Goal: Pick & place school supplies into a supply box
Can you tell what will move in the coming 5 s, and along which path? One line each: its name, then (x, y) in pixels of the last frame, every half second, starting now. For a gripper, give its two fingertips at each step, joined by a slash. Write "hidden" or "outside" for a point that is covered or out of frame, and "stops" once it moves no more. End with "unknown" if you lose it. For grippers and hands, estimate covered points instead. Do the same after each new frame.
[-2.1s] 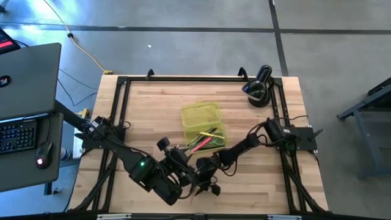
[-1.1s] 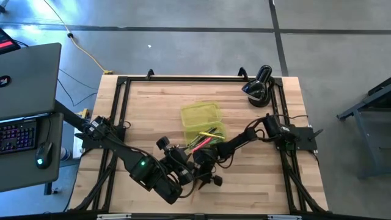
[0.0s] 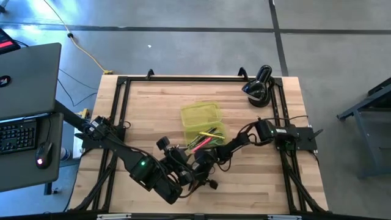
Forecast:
yellow wooden pencil: (194, 191) (193, 182) (197, 162) (202, 142) (203, 134) stops
robot's right gripper: (194, 192)/(192, 190) (192, 187)/(191, 185) (197, 154)/(195, 152) (201, 138)/(201, 136) (203, 142)/(202, 137) (199, 153)/(197, 148) (203, 178)/(200, 173) (192, 186)/(188, 182) (189, 182)/(185, 178) (192, 181)/(189, 178) (188, 180)/(188, 180)

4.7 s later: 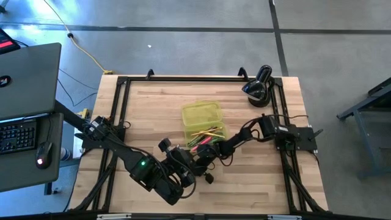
light blue pen: hidden (193, 161) (197, 157) (201, 153) stops
robot's right gripper: (190, 179)/(190, 179) (190, 176)/(190, 176) (199, 142)/(199, 142) (206, 144)/(205, 144) (206, 161)/(204, 157) (212, 158)/(211, 156) (210, 153)/(210, 150) (210, 149)/(209, 147) stops

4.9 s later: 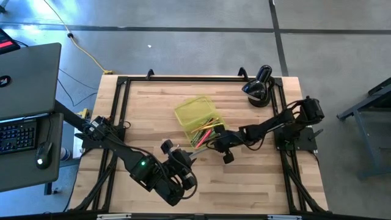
light blue pen: (201, 150) (201, 150) (201, 149) (203, 144) (205, 139) (206, 137) (205, 137) (204, 135) (205, 134) (205, 135) (209, 138)
robot's right gripper: (211, 148)/(211, 146) (211, 148)/(210, 145) (211, 148)/(211, 148) (211, 159)/(211, 159) (221, 128)/(221, 128) (222, 132)/(222, 132) (223, 132)/(223, 132) (222, 132)/(222, 132) (223, 130)/(223, 130) (221, 129)/(221, 129) (224, 132)/(224, 130)

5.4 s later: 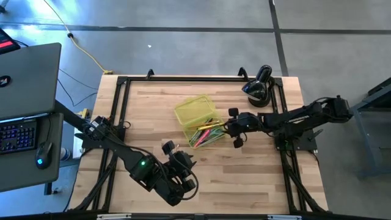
robot's left gripper: (193, 155)/(196, 161) (175, 153)/(179, 158) (164, 157)/(169, 160) (172, 155)/(176, 158) (174, 151)/(179, 153) (172, 150)/(177, 153) (174, 151)/(178, 153) (176, 151)/(180, 154) (176, 151)/(180, 154) (177, 149)/(181, 152) (178, 150)/(178, 150)
robot's right gripper: (221, 131)/(221, 127) (217, 143)/(216, 139) (222, 158)/(220, 154) stops

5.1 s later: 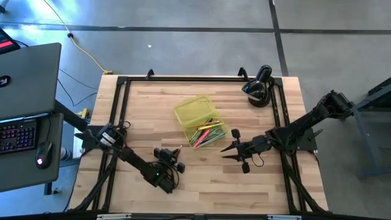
orange pencil with red eraser: (175, 157) (184, 149) (203, 136) (205, 134) (206, 133) (204, 136) (206, 135) stops
robot's left gripper: (178, 150)/(178, 151) (178, 144)/(179, 145) (206, 132)/(206, 132) (210, 127)/(213, 130) (209, 125)/(214, 130) (197, 139)/(200, 142) (199, 137)/(199, 138) (200, 137)/(202, 139) (197, 135)/(199, 139) (175, 106)/(178, 109) (161, 114)/(162, 114)

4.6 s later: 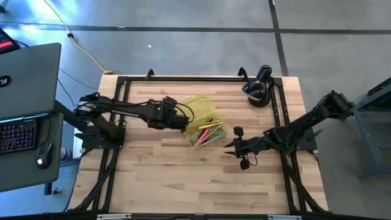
robot's left gripper: (168, 106)/(172, 108) (162, 115)/(162, 115) (168, 108)/(168, 108) (170, 99)/(170, 99) (179, 101)/(179, 101) (183, 102)/(183, 102) (187, 99)/(187, 99) (185, 96)/(187, 96) stops
robot's right gripper: (224, 152)/(224, 149) (225, 152)/(225, 148) (228, 155)/(228, 152) (229, 148)/(229, 145) (223, 144)/(223, 144) (215, 140)/(215, 140) (212, 150)/(212, 150) stops

